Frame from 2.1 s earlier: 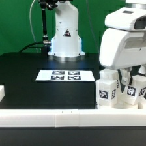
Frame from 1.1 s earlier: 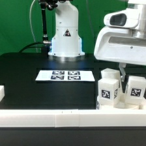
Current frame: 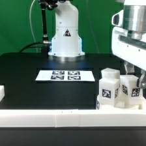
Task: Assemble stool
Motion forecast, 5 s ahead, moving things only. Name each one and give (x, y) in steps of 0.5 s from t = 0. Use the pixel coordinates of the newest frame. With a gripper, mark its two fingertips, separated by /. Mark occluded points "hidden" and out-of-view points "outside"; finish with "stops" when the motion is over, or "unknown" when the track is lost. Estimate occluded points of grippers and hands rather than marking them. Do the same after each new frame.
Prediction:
gripper: (132, 81)/(141, 86) (135, 81)/(138, 86) (138, 83)/(137, 87) (139, 83)/(137, 87) (139, 84)/(135, 87) (141, 84)/(137, 86) (138, 79)/(133, 82) (137, 75)/(132, 78) (140, 64)/outside (134, 64)/outside (125, 67)/outside

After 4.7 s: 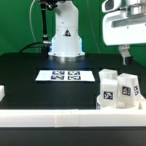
gripper: (131, 64)/outside (123, 67)/outside (109, 66)/(140, 64) (105, 66)/(136, 65) (112, 67)/(141, 66) (118, 70)/(145, 68) (124, 73)/outside (131, 77)/outside (126, 80)/(142, 75) (124, 83)/(140, 77) (126, 84)/(136, 80)

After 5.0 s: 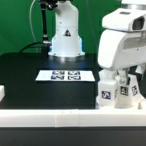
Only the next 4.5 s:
white stool leg: (128, 91) (128, 91) (132, 91) (133, 90) (133, 91) (135, 92) (136, 93) stops
white stool leg: (108, 94) (105, 93) (106, 92) (105, 91) (105, 91) (106, 91) (106, 92) stops
white stool leg: (109, 84) (109, 84) (112, 83) (113, 83) (113, 83) (114, 83) (115, 84) (114, 84) (114, 84) (113, 84)
gripper: (126, 84)/(136, 80) (126, 83)/(136, 81) (125, 82)/(139, 82) (127, 79)/(142, 82) (128, 79)/(140, 83) (130, 80)/(137, 84) (135, 81)/(134, 84) (137, 82)/(132, 85) (138, 82)/(133, 84) (144, 63)/(136, 65)

